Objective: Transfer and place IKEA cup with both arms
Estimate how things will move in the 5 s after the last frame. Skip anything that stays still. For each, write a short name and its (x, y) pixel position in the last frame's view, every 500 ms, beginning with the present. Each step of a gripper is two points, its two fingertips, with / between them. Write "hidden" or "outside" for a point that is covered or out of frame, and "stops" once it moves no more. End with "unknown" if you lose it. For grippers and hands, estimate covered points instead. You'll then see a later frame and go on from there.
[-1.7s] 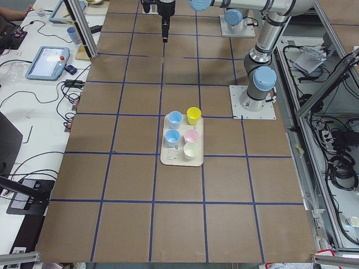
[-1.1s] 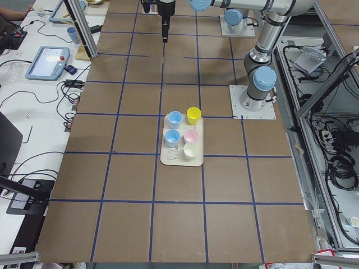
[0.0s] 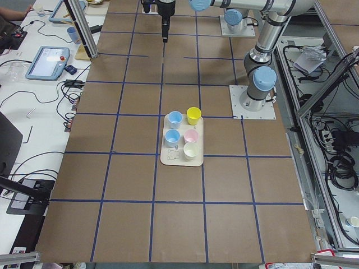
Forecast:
robot's left gripper: (165, 43)/(166, 31) (165, 43)/(166, 31) (165, 43)/(166, 31) (165, 43)/(166, 31) (165, 43)/(166, 31) (165, 43)/(165, 31) (164, 42)/(165, 31) (163, 42)/(164, 30) (161, 42)/(161, 28) (164, 44)/(163, 26) (162, 35)/(160, 15)

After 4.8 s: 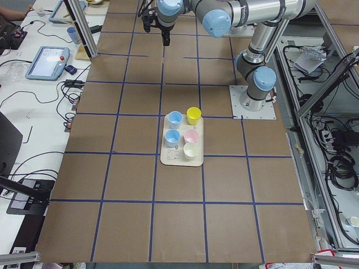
robot's left gripper: (164, 42)/(163, 23) (157, 21)/(155, 0) outside outside outside outside outside outside outside outside outside

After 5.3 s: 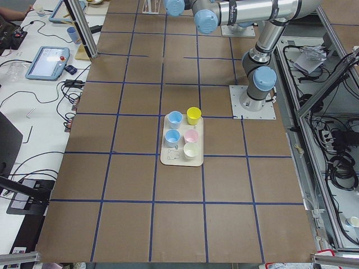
grey cup: hidden hidden hidden (170, 64) (172, 100) (173, 138) (172, 147) (171, 152) (171, 151) stops
robot's left gripper: outside outside (162, 8)/(162, 7) (168, 55)/(168, 54) (179, 93)/(180, 92) (175, 132)/(175, 131) (173, 146)/(173, 145) (174, 147)/(174, 146) (175, 145)/(175, 144) (174, 144)/(175, 143) (173, 142)/(174, 141)

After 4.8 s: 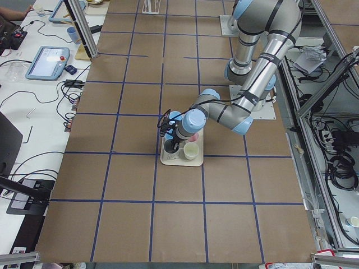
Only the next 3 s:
robot's left gripper: (173, 142)/(174, 141) (173, 144)/(174, 139) (171, 149)/(175, 133) (164, 135)/(168, 120) (155, 96)/(157, 82) (159, 56)/(159, 44) (164, 42)/(164, 30)

